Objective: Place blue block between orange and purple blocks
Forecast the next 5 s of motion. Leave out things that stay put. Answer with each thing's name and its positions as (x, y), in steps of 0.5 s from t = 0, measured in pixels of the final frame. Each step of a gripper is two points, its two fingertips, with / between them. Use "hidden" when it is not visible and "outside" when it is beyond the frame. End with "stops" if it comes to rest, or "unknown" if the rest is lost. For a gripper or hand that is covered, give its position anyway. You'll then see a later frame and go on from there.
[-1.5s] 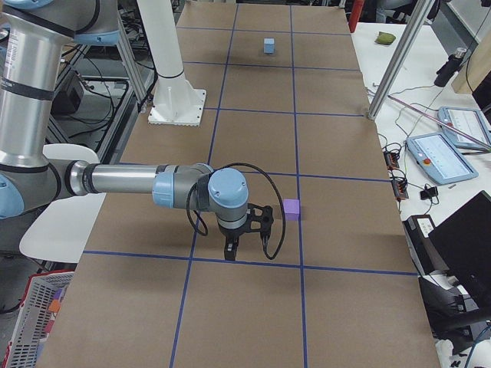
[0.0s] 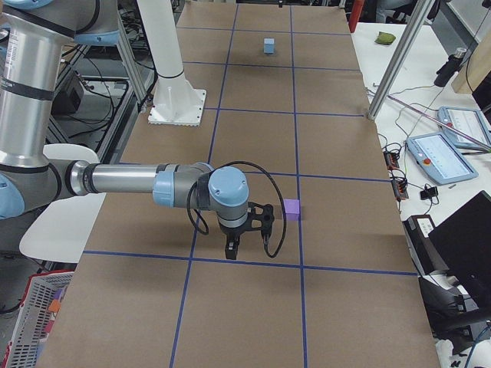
light blue block: (269, 46) (269, 46) (269, 46) (269, 46) (269, 46) (269, 44) (273, 48) (277, 53) (275, 83) (274, 100) hidden
robot's left gripper: (282, 4)/(281, 8) (277, 25)/(277, 31) (273, 35)/(273, 42) (271, 38)/(270, 46) (268, 44)/(267, 52) (267, 45)/(266, 50) (270, 40)/(270, 45) (273, 55)/(273, 60) (273, 88)/(272, 94) (271, 103)/(269, 109) (271, 103)/(269, 112)
robot's right gripper: (238, 226)/(234, 253) (238, 226)/(234, 254) (238, 226)/(234, 254) (238, 226)/(234, 254) (238, 227)/(234, 254) (238, 226)/(234, 254) (242, 222)/(238, 250) (244, 221)/(241, 248) (249, 214)/(247, 242) (265, 187)/(263, 214) (281, 153)/(279, 178)

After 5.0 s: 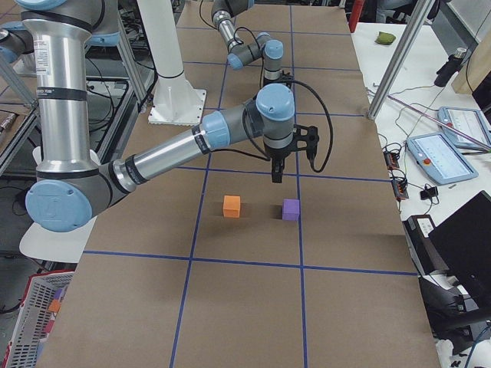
light blue block: hidden hidden (272, 107) (272, 107) (272, 107) (272, 107) (272, 107) (273, 110) (275, 115) (277, 120) (277, 155)
robot's left gripper: (271, 103)/(269, 112) (284, 85)/(284, 93) (295, 56)/(295, 64) (298, 31)/(296, 38) (300, 14)/(296, 22) (300, 13)/(296, 21) (300, 13)/(296, 21) (299, 13)/(295, 21) (300, 13)/(295, 21) (298, 11)/(293, 19) (294, 8)/(289, 16)
robot's right gripper: (281, 153)/(279, 178) (292, 108)/(289, 130) (282, 79)/(280, 95) (277, 74)/(277, 86) (277, 87)/(277, 98) (273, 96)/(273, 107) (272, 103)/(272, 113) (272, 105)/(272, 113) (274, 100)/(273, 107) (276, 115)/(277, 124) (277, 152)/(280, 163)

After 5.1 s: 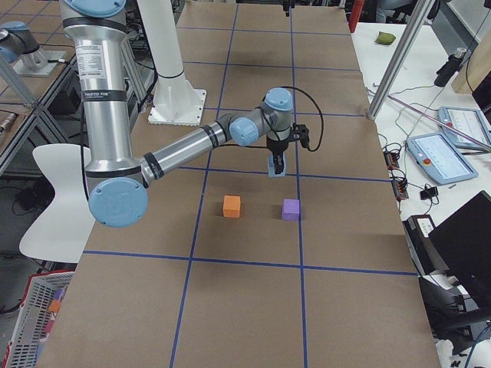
light blue block: (277, 166) (272, 184) (268, 197) (267, 201) (266, 206) (262, 207) (259, 208) (259, 209) (259, 209) (259, 209) hidden
robot's right gripper: (276, 162)/(278, 174) (271, 185)/(272, 197) (267, 193)/(268, 205) (264, 196)/(265, 208) (266, 203)/(267, 215) (263, 199)/(264, 211) (259, 203)/(259, 215) (260, 201)/(261, 217) (264, 186)/(265, 206) (268, 176)/(269, 197) (261, 214)/(265, 240)

